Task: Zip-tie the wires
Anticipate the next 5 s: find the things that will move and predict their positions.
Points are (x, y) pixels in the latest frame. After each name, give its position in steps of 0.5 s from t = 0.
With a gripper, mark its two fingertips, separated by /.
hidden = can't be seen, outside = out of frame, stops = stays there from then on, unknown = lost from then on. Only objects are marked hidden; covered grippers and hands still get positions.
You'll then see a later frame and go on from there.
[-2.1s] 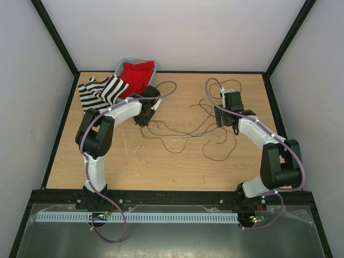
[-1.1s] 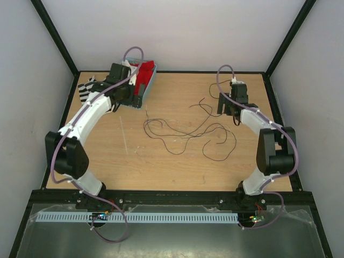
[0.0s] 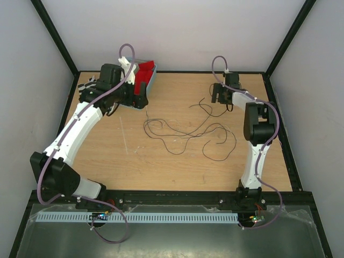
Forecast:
black wire: (220, 98) (218, 98) (217, 94) (220, 79) (223, 71) (228, 44) (224, 55) (212, 70) (204, 78) (197, 85) (196, 88)
robot's left gripper: (130, 97)/(147, 102) (130, 97)/(148, 103) (131, 98)/(148, 103) (142, 90)/(155, 88) (167, 82)/(175, 77) (168, 80)/(176, 76) (168, 85)/(176, 80) (164, 79)/(172, 80) (175, 92)/(182, 94) (187, 100)/(194, 102) (192, 96)/(196, 97)
robot's right gripper: (215, 101)/(228, 102) (220, 102)/(224, 102) (224, 95)/(224, 95) (232, 67)/(232, 67) (237, 56)/(237, 56) (244, 32)/(244, 32) (240, 38)/(240, 38) (231, 55)/(231, 55) (220, 65)/(220, 65) (221, 66)/(221, 66) (221, 68)/(221, 68)

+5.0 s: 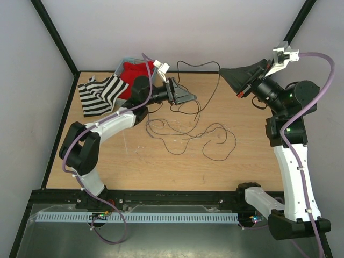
black wire: (196, 88) (196, 88) (198, 92) (202, 107) (198, 118) (192, 128) (191, 132) (191, 132) stops
robot's left gripper: (192, 96)/(196, 97) (191, 95)/(191, 96) (171, 91)/(171, 91) (172, 107)/(173, 108) (164, 126)/(165, 126) (156, 125)/(156, 125) (154, 130)/(154, 130) stops
robot's right gripper: (221, 69)/(221, 69) (225, 68)/(225, 68) (231, 83)/(231, 83) (255, 101)/(255, 101) (241, 117)/(241, 117) (225, 126)/(226, 126) (217, 122)/(225, 120) (206, 133)/(214, 131) (208, 141)/(213, 140) (206, 143)/(211, 141) (205, 143)/(210, 142)

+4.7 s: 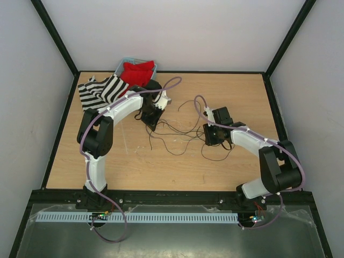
black wire: (188, 133) (188, 133) (188, 132) (189, 132) (188, 132) (186, 133) (186, 132) (187, 129) (191, 127) (196, 129) (201, 131)
robot's left gripper: (154, 130)/(154, 130) (154, 130)/(154, 130) (154, 130)/(154, 130) (151, 128)/(151, 128) (150, 128)/(150, 128) (150, 128)/(150, 128) (150, 128)/(150, 128) (147, 126)/(147, 126) (146, 127)/(147, 127) (148, 128)/(148, 128) (143, 129)/(143, 129)
robot's right gripper: (206, 143)/(211, 141) (205, 144)/(210, 142) (208, 143)/(208, 143) (218, 133)/(218, 133) (209, 136)/(217, 134) (201, 143)/(208, 140) (202, 142)/(204, 141) (209, 133)/(209, 133) (225, 117)/(225, 117) (256, 115)/(256, 115) (272, 129)/(272, 129)

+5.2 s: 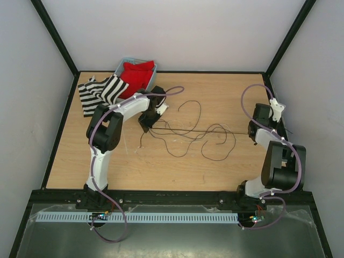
black wire: (203, 132) (202, 132) (198, 133) (193, 136) stops
robot's left gripper: (145, 131)/(145, 132) (143, 130)/(144, 130) (142, 130)/(142, 130) (139, 127)/(143, 131) (131, 115)/(145, 124) (117, 120)/(131, 119) (118, 121)/(124, 119) (118, 120)/(123, 118) (118, 117)/(122, 116) (119, 117)/(121, 116) (120, 119)/(121, 119)
robot's right gripper: (275, 133)/(275, 133) (270, 132)/(270, 132) (261, 129)/(266, 131) (259, 124)/(268, 128) (247, 112)/(263, 119) (237, 114)/(253, 119) (236, 114)/(252, 118) stops

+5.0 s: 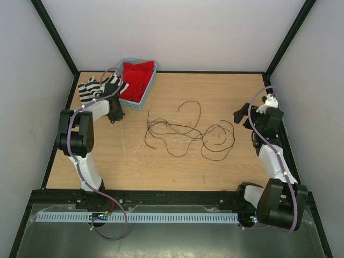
white zip tie: (123, 135) (130, 132) (154, 128) (165, 129) (166, 127) (169, 126) (172, 125) (179, 120) (189, 114) (198, 117) (193, 122)
robot's left gripper: (120, 119)/(121, 119) (126, 108)/(126, 108) (155, 100)/(155, 100) (168, 101)/(169, 101) (168, 100)/(169, 100) (165, 101)/(167, 101) (149, 91)/(158, 95) (159, 97)/(161, 105) (161, 98)/(162, 106) (175, 108)/(174, 118) (182, 100)/(181, 111)
robot's right gripper: (235, 113)/(251, 117) (211, 112)/(223, 110) (175, 126)/(180, 118) (164, 127)/(167, 119) (160, 124)/(165, 117) (165, 119)/(165, 119) (166, 119)/(166, 119) (170, 117)/(170, 117) (187, 103)/(187, 103) (197, 106)/(197, 106) (189, 113)/(189, 113)

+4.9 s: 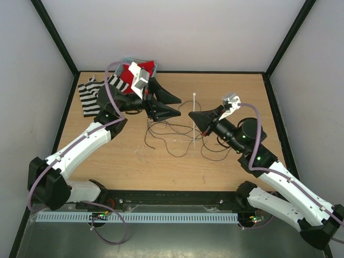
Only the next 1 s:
white zip tie: (194, 121) (185, 126) (187, 127)
robot's left gripper: (181, 101)/(181, 112) (188, 103)/(186, 112) (189, 108)/(189, 108)
robot's right gripper: (190, 113)/(190, 113) (179, 118)/(179, 118) (181, 118)/(181, 118)

